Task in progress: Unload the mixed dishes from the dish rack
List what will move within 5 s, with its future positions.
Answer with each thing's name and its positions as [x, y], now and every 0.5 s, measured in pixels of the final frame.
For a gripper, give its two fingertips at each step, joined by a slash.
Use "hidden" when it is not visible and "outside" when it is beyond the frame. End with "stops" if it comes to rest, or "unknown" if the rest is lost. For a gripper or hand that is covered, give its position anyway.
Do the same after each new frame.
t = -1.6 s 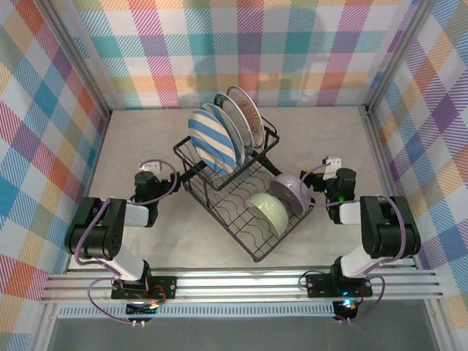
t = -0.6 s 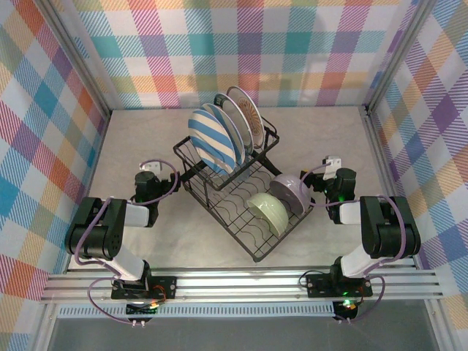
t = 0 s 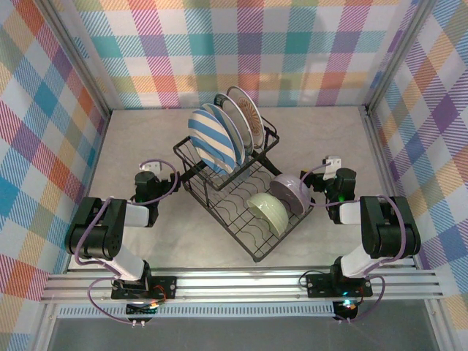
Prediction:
black wire dish rack: [241, 186] [241, 186] [241, 186] [241, 186] [241, 186] [241, 186] [241, 186] [242, 185] [243, 181] [245, 176] [250, 170]
orange sunburst plate: [246, 118] [246, 118] [246, 118] [246, 118] [246, 118] [246, 118] [246, 118] [247, 116] [252, 113] [257, 109] [266, 104]
green-rimmed white plate: [234, 124] [234, 124] [234, 124] [234, 124] [234, 124] [234, 124] [234, 124] [235, 123] [240, 119] [245, 114] [252, 107]
blue striped plate: [212, 142] [212, 142] [212, 142] [212, 142] [212, 142] [212, 142] [212, 142] [214, 140] [216, 135] [219, 127] [225, 118]
light green bowl: [268, 214] [268, 214] [268, 214] [268, 214] [268, 214] [268, 214] [268, 214] [268, 213] [267, 211] [264, 207] [262, 202]
robot's left gripper: [150, 173]/[174, 172] [149, 174]/[174, 172] [133, 165]/[159, 158] [121, 178]/[143, 161] [152, 208]/[163, 198] [175, 210]/[179, 206] [185, 204]/[188, 200] [188, 201]/[191, 198] [190, 196]/[194, 192] [193, 186]/[196, 183] [197, 169]/[200, 165]
robot's right gripper: [306, 170]/[328, 168] [306, 170]/[328, 168] [325, 158]/[351, 164] [343, 149]/[365, 165] [327, 171]/[348, 188] [324, 185]/[339, 197] [323, 195]/[331, 201] [316, 197]/[323, 203] [311, 194]/[318, 199] stops

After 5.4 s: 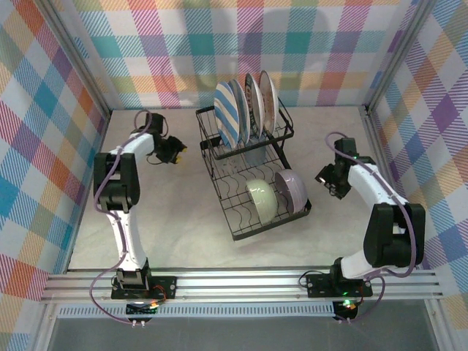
orange sunburst plate: [268, 103] [268, 103] [268, 103] [268, 103] [268, 103] [268, 103] [267, 103] [267, 101] [268, 97] [276, 91] [294, 78]
robot's left gripper: [181, 157]/[185, 151] [151, 154]/[166, 135] [154, 159]/[171, 142] [185, 161]/[202, 154] [201, 158]/[217, 156] [201, 158]/[217, 155] [200, 158]/[217, 154] [197, 164]/[216, 158] [196, 163]/[215, 158] [193, 160]/[214, 156] [187, 153]/[210, 150]
robot's right gripper: [321, 181]/[334, 191] [331, 134]/[351, 148] [287, 99]/[318, 102] [265, 100]/[293, 97] [268, 101]/[290, 98] [268, 103]/[285, 101] [271, 103]/[280, 102] [279, 97]/[282, 97] [284, 91]/[286, 91] [294, 86]/[296, 86] [314, 81]/[316, 81]

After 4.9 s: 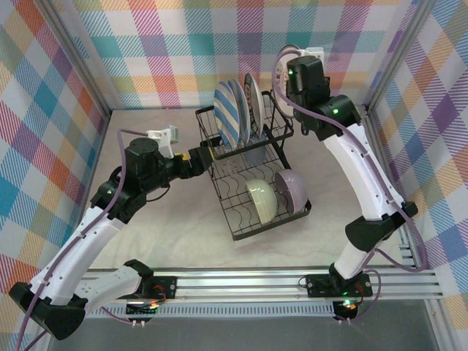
orange sunburst plate: [290, 81] [314, 64] [293, 70] [278, 75] [275, 79] [271, 82] [256, 73] [241, 64] [204, 57] [165, 93] [153, 120]
robot's left gripper: [189, 156]/[211, 152] [191, 132]/[214, 129] [214, 107]/[231, 101] [231, 98]/[244, 91] [235, 100]/[243, 94] [237, 99]/[241, 97] [238, 94]/[238, 94] [227, 91]/[227, 90] [172, 69]/[172, 69] [130, 109]/[130, 108] [141, 137]/[141, 136]
robot's right gripper: [309, 80]/[311, 80] [342, 74]/[344, 75] [329, 79]/[330, 80] [309, 88]/[310, 88] [306, 89]/[307, 90] [303, 90]/[304, 91] [301, 88]/[302, 89] [289, 76]/[305, 93] [299, 88]/[317, 100] [292, 98]/[311, 106] [287, 101]/[306, 108]

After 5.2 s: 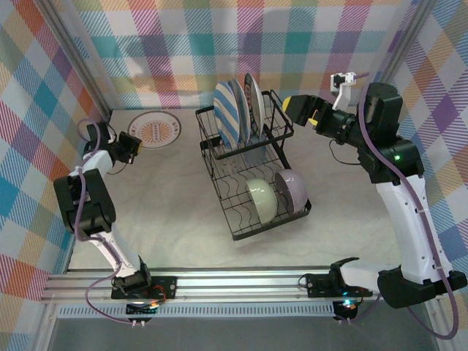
robot's left gripper: [141, 144]/[141, 143] [146, 150]/[146, 150] [145, 150]/[146, 145] [129, 158]/[137, 137] [133, 149]/[149, 129] [170, 188]/[189, 178] [189, 202]/[203, 197] [198, 204]/[209, 200] [208, 205]/[217, 203] [213, 205]/[222, 202] [214, 205]/[223, 202]
robot's right gripper: [286, 103]/[304, 110] [281, 104]/[299, 113] [282, 105]/[302, 113] [278, 103]/[302, 110] [251, 103]/[276, 101] [256, 106]/[278, 102] [254, 103]/[275, 100] [256, 103]/[269, 101] [258, 103]/[265, 102] [265, 101]/[267, 101] [270, 100]/[272, 100]

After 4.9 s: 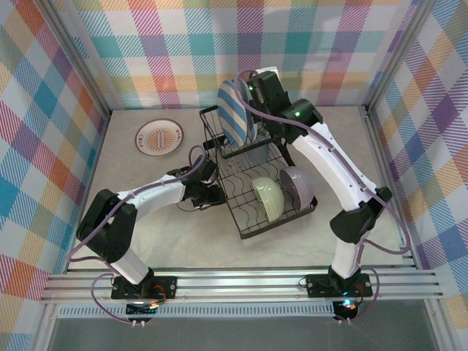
green-rimmed white plate: [260, 103] [261, 98] [271, 91] [280, 91] [289, 92] [298, 93] [259, 108] [245, 114] [240, 108] [238, 104] [234, 100]
robot's left gripper: [214, 205]/[223, 202] [214, 205]/[223, 202] [210, 206]/[223, 202] [197, 192]/[215, 185] [166, 166]/[189, 155] [177, 126]/[193, 118] [193, 107]/[202, 102] [205, 115]/[212, 111] [207, 119]/[211, 114] [209, 117]/[211, 114] [209, 114]/[210, 113]
robot's right gripper: [269, 100]/[270, 100] [277, 95]/[279, 95] [291, 89]/[292, 89] [302, 91]/[303, 91] [322, 94]/[323, 94] [334, 98]/[335, 98] [296, 105]/[297, 105] [280, 110]/[281, 110] [276, 105]/[277, 106] [274, 102]/[275, 102] [270, 99]/[271, 99]

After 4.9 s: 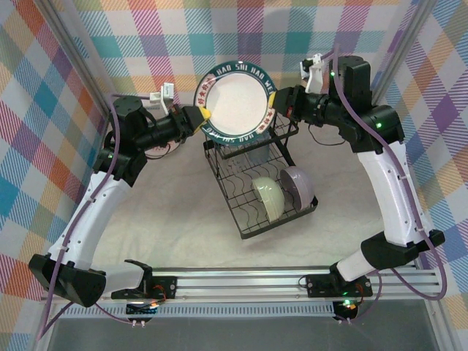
green-rimmed white plate: [235, 102] [232, 92] [200, 71] [169, 65] [151, 110] [158, 124] [158, 132] stops
robot's left gripper: [210, 114]/[210, 114] [207, 108]/[207, 107] [190, 83]/[190, 82] [149, 83]/[149, 82] [140, 129]/[140, 128] [148, 142]/[148, 141] [145, 146]/[145, 145] [146, 150]/[146, 149] [142, 150]/[145, 132] [141, 153]/[148, 131] [143, 158]/[152, 138]
robot's right gripper: [271, 100]/[272, 100] [260, 93]/[280, 101] [273, 101]/[292, 103] [279, 110]/[298, 107] [279, 115]/[299, 112] [274, 124]/[293, 122] [274, 125]/[294, 122] [274, 125]/[293, 124] [274, 126]/[293, 125] [275, 125]/[296, 124] [276, 126]/[299, 128]

